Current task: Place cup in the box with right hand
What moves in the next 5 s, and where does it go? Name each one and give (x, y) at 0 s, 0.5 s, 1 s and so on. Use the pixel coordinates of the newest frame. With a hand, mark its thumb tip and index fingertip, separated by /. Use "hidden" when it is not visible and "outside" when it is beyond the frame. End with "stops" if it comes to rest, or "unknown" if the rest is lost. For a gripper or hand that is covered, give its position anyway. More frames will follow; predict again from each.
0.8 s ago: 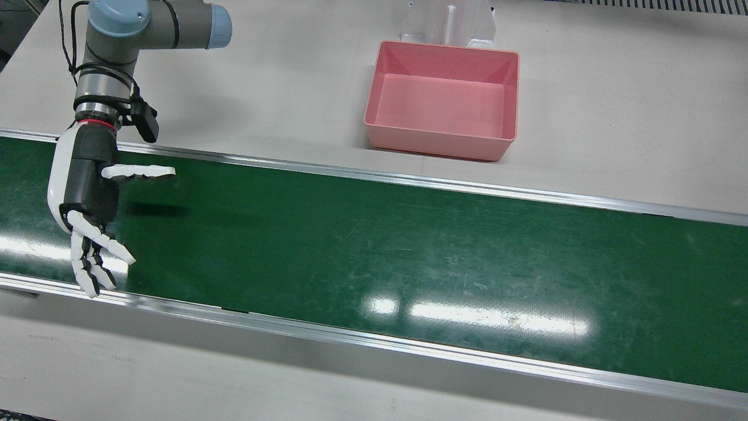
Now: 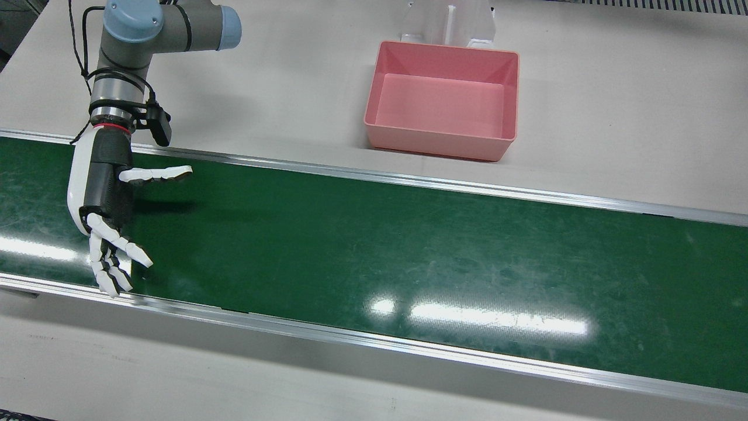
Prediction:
blue plastic cup: hidden hidden hidden (708, 284) (635, 273) (560, 262) (485, 252) (410, 241) (340, 232) (271, 223) (214, 217)
white and black robot hand: (191, 168)/(152, 264) (195, 176)/(156, 264) (199, 183)/(160, 263) (201, 183)/(164, 262) (202, 172)/(168, 259) (205, 173)/(169, 260) (208, 177)/(171, 263) (211, 181)/(172, 265) (214, 188)/(177, 265) (216, 194)/(182, 264) (213, 193)/(176, 259)

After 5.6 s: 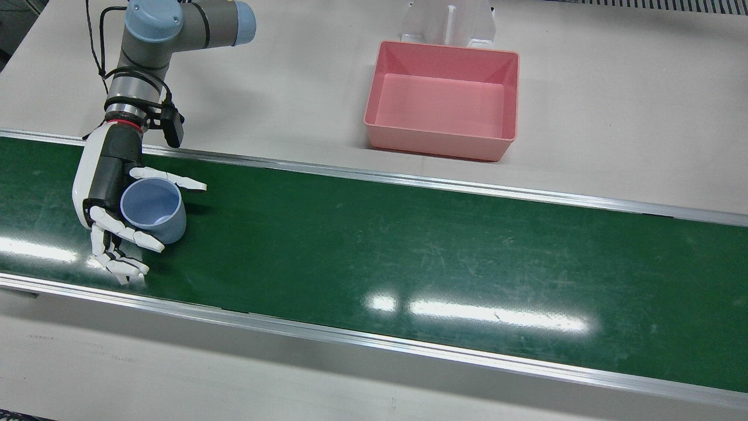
blue plastic cup: (154, 212) (226, 147) (297, 83) (346, 52) (367, 69) (387, 85) (399, 97) (397, 103) (395, 110) stops
white and black robot hand: (206, 187)/(162, 248) (265, 117)/(240, 175) (325, 47)/(318, 103) (370, 8)/(375, 62) (396, 11)/(405, 66) (421, 14)/(435, 70) (393, 21)/(403, 83) (277, 35)/(270, 112) (161, 48)/(137, 140) outside outside

